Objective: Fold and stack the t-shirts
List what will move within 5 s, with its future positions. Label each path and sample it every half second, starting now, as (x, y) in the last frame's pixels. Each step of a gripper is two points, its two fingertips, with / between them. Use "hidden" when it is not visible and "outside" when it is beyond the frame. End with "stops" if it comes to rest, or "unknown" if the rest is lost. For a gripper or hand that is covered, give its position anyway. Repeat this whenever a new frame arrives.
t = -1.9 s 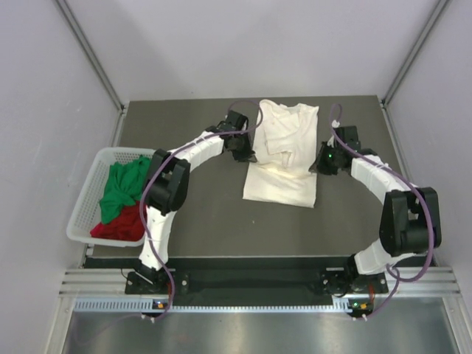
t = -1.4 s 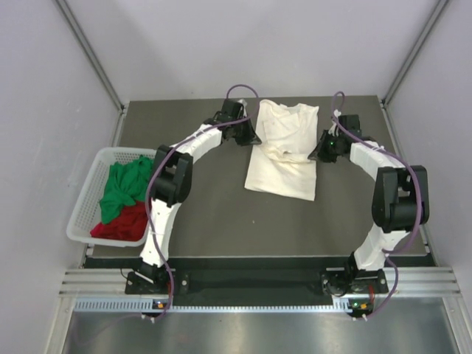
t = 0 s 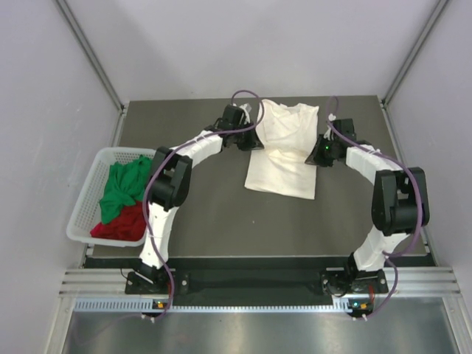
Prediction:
robot's left gripper: (261, 147)/(263, 147) (263, 135)/(265, 134) (247, 138)/(253, 136) (253, 142)/(258, 142) (252, 141)/(258, 141) (256, 140)/(256, 140) (248, 137)/(255, 137) (232, 155)/(239, 155) (241, 180)/(247, 180) (243, 181)/(249, 181) (246, 186)/(246, 186)
robot's right gripper: (306, 162)/(307, 162) (312, 141)/(313, 142) (316, 145)/(322, 147) (319, 149)/(323, 150) (312, 149)/(317, 150) (315, 149)/(315, 149) (317, 150)/(325, 152) (319, 164)/(329, 169) (309, 187)/(320, 192) (307, 192)/(317, 196) (314, 200)/(314, 200)

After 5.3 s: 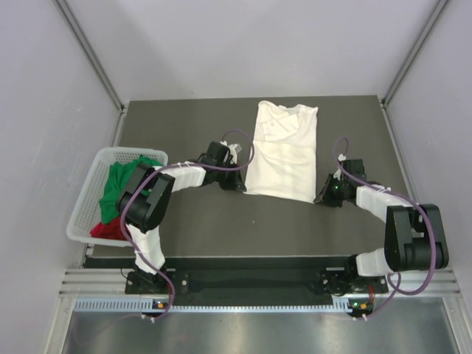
robot's left gripper: (245, 190)/(245, 190) (237, 195)/(243, 194) (243, 165)/(249, 164) (241, 156)/(247, 155) (251, 152)/(253, 151) (255, 149)/(255, 149) (248, 149)/(254, 147) (236, 185)/(246, 182) (238, 195)/(247, 191) (246, 195)/(253, 192) (249, 192)/(249, 192)
robot's right gripper: (316, 202)/(316, 202) (316, 203)/(322, 207) (314, 180)/(323, 183) (315, 163)/(321, 165) (313, 156)/(315, 157) (316, 156)/(316, 156) (319, 153)/(329, 159) (322, 192)/(334, 201) (311, 202)/(321, 209) (312, 200)/(319, 206) (317, 200)/(318, 201)

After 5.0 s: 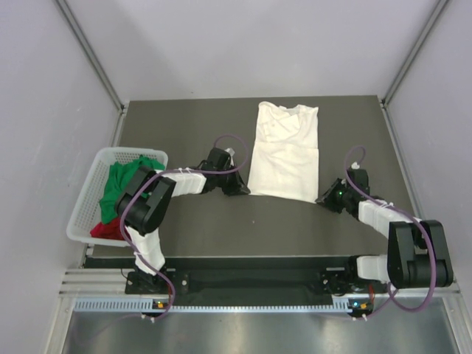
cream white t-shirt: (285, 153) (284, 161) (283, 168) (282, 172) (282, 172) (281, 172) (280, 173) (280, 173) (280, 173) (281, 173) (281, 178)
robot's left gripper: (249, 192)/(249, 192) (249, 204)/(249, 204) (243, 219)/(247, 218) (245, 222)/(251, 220) (249, 221)/(249, 221) (247, 220)/(247, 220) (246, 222)/(246, 222) (247, 222)/(247, 222) (247, 222)/(247, 222) (248, 222)/(248, 222) (251, 224)/(251, 224)
robot's right gripper: (317, 200)/(318, 201) (322, 207)/(322, 207) (324, 218)/(325, 219) (319, 221)/(328, 228) (324, 224)/(325, 224) (324, 220)/(328, 223) (316, 220)/(324, 226) (314, 219)/(322, 225) (315, 218)/(321, 223) (319, 222)/(319, 222) (326, 216)/(326, 216)

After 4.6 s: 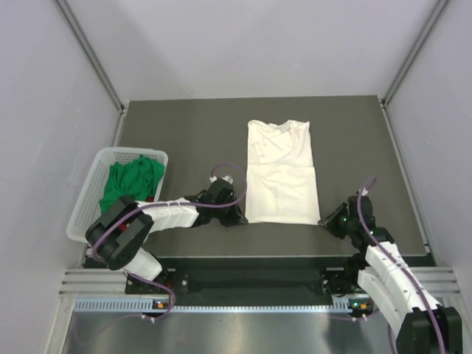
cream white t-shirt: (281, 173) (281, 179) (281, 184) (281, 178) (280, 168) (278, 162) (277, 155) stops
robot's left gripper: (247, 222)/(247, 222) (251, 227)/(251, 227) (253, 234)/(253, 234) (252, 199)/(252, 199) (246, 151)/(246, 151) (244, 128)/(244, 128) (244, 130)/(244, 130) (235, 120)/(239, 118) (250, 142)/(253, 141) (247, 134)/(251, 132) (251, 144)/(255, 142)
robot's right gripper: (320, 222)/(320, 222) (327, 219)/(327, 219) (332, 218)/(332, 218) (330, 196)/(330, 197) (318, 148)/(318, 149) (305, 122)/(305, 122) (302, 120)/(302, 121) (305, 125)/(316, 132) (305, 139)/(308, 141) (307, 140)/(311, 142) (306, 121)/(314, 126)

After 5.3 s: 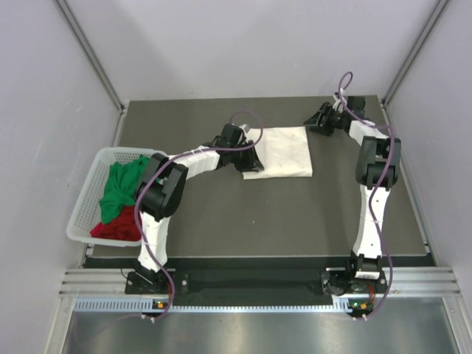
cream white t-shirt: (276, 153) (276, 153) (276, 153) (276, 153) (276, 153) (276, 153) (276, 153) (276, 153) (276, 153) (281, 151) (299, 142)
robot's left gripper: (258, 169)/(262, 168) (253, 176)/(257, 175) (257, 150)/(262, 148) (255, 146)/(259, 145) (252, 144)/(257, 142) (244, 145)/(248, 143) (238, 159)/(244, 157) (242, 169)/(246, 167) (242, 170)/(244, 170) (229, 161)/(235, 159) (223, 171)/(230, 169)
robot's right gripper: (303, 125)/(309, 129) (305, 130)/(305, 130) (314, 126)/(314, 126) (291, 160)/(291, 161) (290, 170)/(290, 170) (274, 172)/(275, 172) (289, 148)/(294, 151) (300, 140)/(311, 143) (302, 143)/(308, 145) (305, 142)/(306, 142) (329, 133)/(329, 133)

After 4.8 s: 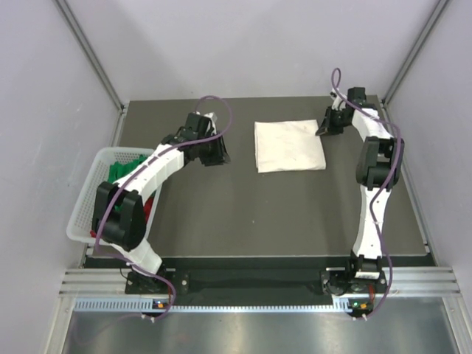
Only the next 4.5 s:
cream white t-shirt: (289, 146) (318, 134) (336, 127) (348, 122) stops
robot's left gripper: (224, 163)/(230, 161) (226, 173)/(232, 171) (227, 173)/(233, 172) (227, 172)/(233, 171) (226, 172)/(233, 171) (223, 155)/(230, 154) (216, 149)/(229, 147) (203, 168)/(222, 169) (203, 171)/(222, 173) (203, 172)/(221, 173)
robot's right gripper: (318, 135)/(318, 135) (348, 128)/(348, 128) (367, 118)/(367, 118) (374, 109)/(375, 109) (373, 106)/(383, 106) (365, 92)/(391, 96) (290, 132)/(314, 133) (299, 166)/(322, 168) (308, 170)/(331, 173) (310, 171)/(333, 174)

